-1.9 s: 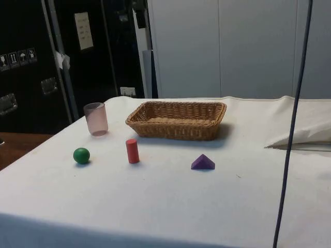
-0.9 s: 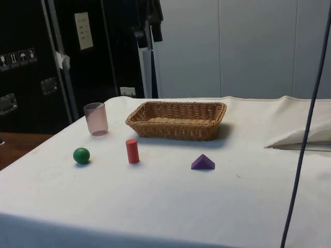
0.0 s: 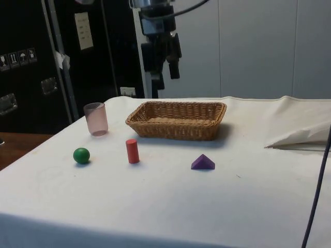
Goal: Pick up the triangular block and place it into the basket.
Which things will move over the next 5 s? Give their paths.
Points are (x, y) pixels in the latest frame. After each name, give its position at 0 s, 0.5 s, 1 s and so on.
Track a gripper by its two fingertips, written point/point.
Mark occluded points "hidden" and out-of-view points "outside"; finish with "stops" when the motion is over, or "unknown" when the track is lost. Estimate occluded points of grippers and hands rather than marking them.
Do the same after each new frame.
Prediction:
purple triangular block: (203, 163) (203, 163) (203, 163) (203, 163) (203, 163) (203, 163) (203, 163) (203, 163) (204, 162) (200, 147) (194, 126)
black robot gripper: (159, 88)/(175, 78) (173, 113)/(187, 100) (187, 136)/(198, 121) (192, 154)/(201, 138) (195, 162)/(202, 144) (198, 163)/(205, 146) (202, 164)/(208, 148) (202, 166)/(208, 150) (203, 167)/(205, 160) (199, 152)/(202, 146) (192, 130)/(195, 125)

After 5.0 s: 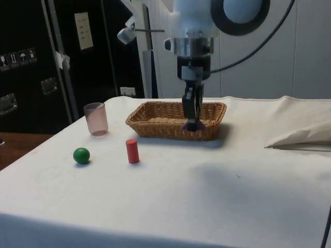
purple triangular block: (194, 126) (188, 118) (182, 110) (176, 102) (175, 107) (174, 113) (174, 114) (174, 115) (173, 116) (177, 118) (177, 118)
black robot gripper: (192, 130)/(195, 125) (186, 122)/(189, 117) (181, 114)/(183, 109) (175, 106)/(177, 102) (174, 111)/(176, 106) (173, 116)/(175, 112) (173, 118)/(175, 113) (173, 120)/(176, 113) (171, 121)/(179, 112) (172, 121)/(178, 111) (170, 113)/(177, 102)

